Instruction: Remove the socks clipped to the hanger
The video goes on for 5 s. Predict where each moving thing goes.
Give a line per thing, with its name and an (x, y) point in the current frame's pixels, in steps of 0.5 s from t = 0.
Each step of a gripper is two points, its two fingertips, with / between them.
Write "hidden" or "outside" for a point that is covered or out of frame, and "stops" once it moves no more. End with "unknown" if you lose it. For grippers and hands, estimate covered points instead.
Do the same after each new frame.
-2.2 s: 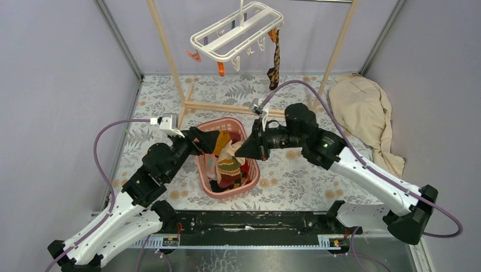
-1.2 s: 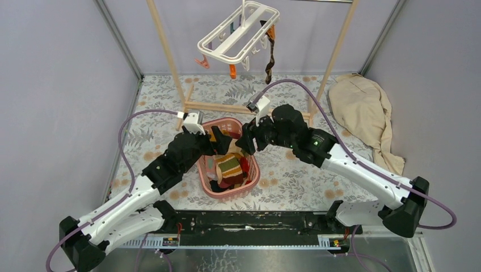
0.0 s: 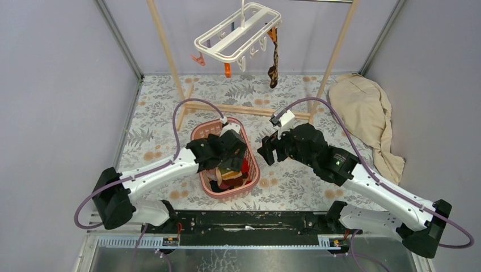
striped beige sock: (230, 172) (232, 174) (234, 170) (234, 165) (234, 161) (235, 161) (245, 154) (249, 147) stops
mustard yellow sock: (218, 143) (215, 144) (215, 146) (215, 149) (215, 149) (216, 149) (225, 151) (231, 153) stops
pink laundry basket: (226, 158) (226, 158) (226, 158) (226, 158) (227, 158) (229, 158) (242, 156) (249, 151) stops
robot's left gripper: (217, 158)/(238, 165) (219, 171)/(240, 176) (224, 149)/(246, 154) (213, 142)/(236, 147) (199, 123)/(222, 122) (199, 124)/(220, 123) (200, 136)/(221, 134) (209, 154)/(228, 154) (205, 149)/(227, 148) (189, 118)/(213, 116) (172, 117)/(191, 108)
robot's right gripper: (258, 150)/(272, 139) (258, 152)/(272, 140) (257, 152)/(272, 141) (265, 133)/(282, 126) (248, 162)/(257, 154) (253, 170)/(263, 163) (263, 151)/(274, 144) (252, 130)/(262, 123) (252, 122)/(266, 114) (287, 102)/(304, 101) (298, 126)/(313, 129)

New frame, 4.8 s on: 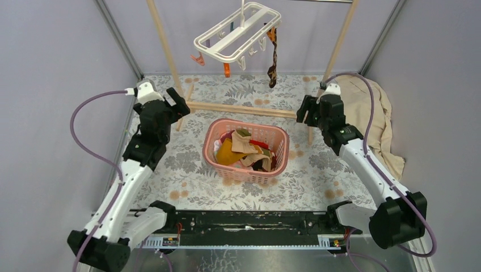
brown argyle sock: (273, 65) (272, 65) (272, 65) (272, 65) (269, 60) (267, 55) (263, 63) (257, 61) (262, 54) (265, 48) (271, 64)
white clip hanger: (238, 34) (238, 34) (238, 34) (238, 34) (233, 27) (229, 20) (232, 22) (236, 21) (234, 22) (234, 21) (237, 27)
wooden clothes rack: (250, 64) (250, 64) (250, 64) (250, 64) (241, 58) (232, 53) (232, 53) (232, 53) (232, 53) (232, 53) (236, 56)
robot's left gripper: (163, 108)/(185, 98) (176, 123)/(186, 118) (168, 126)/(182, 117) (170, 117)/(183, 110) (175, 123)/(182, 120) (177, 130)/(179, 130) stops
robot's right gripper: (297, 112)/(313, 115) (303, 131)/(317, 135) (305, 133)/(319, 137) (304, 135)/(317, 140) (304, 136)/(317, 141) (304, 136)/(316, 140) (305, 109)/(316, 113) (299, 94)/(310, 96) (298, 102)/(309, 103) (302, 107)/(306, 107) (304, 117)/(308, 117)

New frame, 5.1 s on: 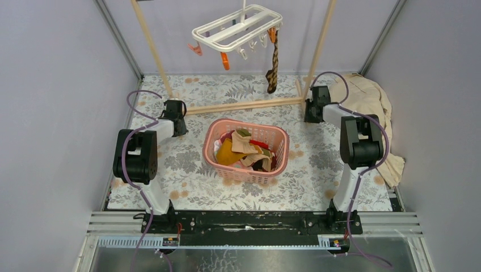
brown argyle sock: (273, 71) (287, 58) (287, 65) (284, 77) (286, 76) (281, 77) (287, 74) (286, 80) (282, 90) (275, 102) (263, 111)
white clip hanger: (238, 29) (247, 38) (248, 43) (247, 45) (248, 44) (245, 45) (247, 44) (246, 43) (249, 42) (252, 41) (256, 41)
wooden clothes rack: (238, 57) (247, 65) (249, 69) stops
robot's left gripper: (178, 131)/(180, 130) (182, 134)/(184, 133) (180, 137)/(184, 136) (176, 133)/(189, 129) (175, 130)/(195, 124) (184, 127)/(205, 122) (194, 126)/(214, 122) (194, 123)/(215, 120) (194, 123)/(215, 119) (197, 123)/(218, 120) (206, 122)/(227, 122)
robot's right gripper: (306, 121)/(309, 121) (312, 135)/(315, 135) (313, 143)/(316, 144) (306, 143)/(317, 145) (315, 119)/(328, 122) (298, 99)/(311, 100) (283, 72)/(296, 72) (283, 60)/(284, 60) (289, 62)/(289, 62) (282, 78)/(283, 78) (253, 97)/(254, 96)

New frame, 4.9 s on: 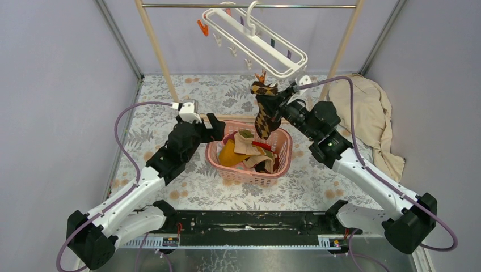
brown argyle sock: (265, 110) (250, 111) (252, 114) (255, 117) (258, 126) (260, 130) (261, 123) (261, 117) (263, 114) stops
robot's left gripper: (204, 123)/(225, 122) (223, 117)/(241, 120) (243, 116)/(256, 125) (250, 122)/(258, 135) (241, 122)/(251, 135) (248, 124)/(258, 135) (252, 122)/(261, 132) (258, 129)/(258, 129) (255, 126)/(255, 126) stops
robot's right gripper: (257, 95)/(258, 95) (238, 100)/(238, 100) (238, 99)/(238, 98) (241, 99)/(241, 99) (250, 100)/(250, 99) (252, 111)/(253, 110) (249, 111)/(249, 110) (249, 111)/(249, 110) (255, 119)/(266, 111) (281, 126)/(296, 118) (295, 116)/(309, 114)

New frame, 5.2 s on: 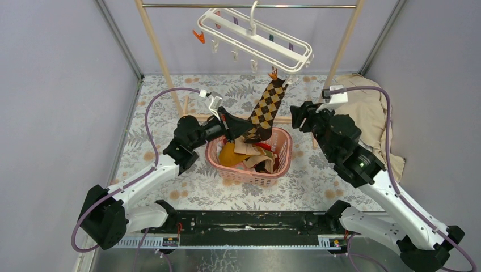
brown argyle sock: (265, 111) (265, 110) (265, 110) (266, 110) (268, 107) (270, 105) (272, 108) (274, 111) (273, 115) (266, 123) (259, 131)
robot's left gripper: (254, 123)/(254, 123) (254, 121)/(254, 121) (254, 121)/(254, 121) (254, 121)/(254, 121) (256, 119)/(256, 119) (259, 116)/(259, 116) (261, 121)/(261, 121) (265, 126)/(265, 126) (266, 129)/(266, 129) (265, 130)/(265, 130) (257, 127)/(257, 127)
robot's right gripper: (291, 106)/(305, 105) (292, 106)/(307, 106) (293, 109)/(309, 109) (290, 107)/(304, 107) (288, 95)/(301, 96) (289, 84)/(302, 86) (288, 82)/(301, 84) (287, 78)/(300, 80) (288, 73)/(296, 74) (289, 73)/(293, 74) (284, 82)/(303, 83)

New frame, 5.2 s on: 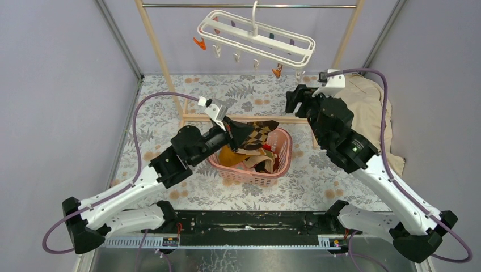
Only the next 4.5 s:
brown argyle sock: (257, 134) (254, 148) (252, 155) (246, 154) (246, 161) (250, 158) (253, 156) stops
robot's left gripper: (254, 127)/(255, 127) (244, 142)/(252, 146) (234, 139)/(254, 147) (213, 140)/(234, 144) (203, 141)/(224, 139) (208, 132)/(228, 129) (201, 125)/(222, 123) (200, 108)/(223, 107) (173, 99)/(196, 95) (167, 123)/(188, 119)
robot's right gripper: (287, 92)/(307, 93) (292, 122)/(311, 121) (288, 138)/(304, 136) (288, 149)/(299, 148) (281, 145)/(287, 145) (284, 138)/(290, 138) (279, 134)/(302, 134) (297, 121)/(322, 120) (323, 97)/(347, 103) (318, 131)/(338, 136)

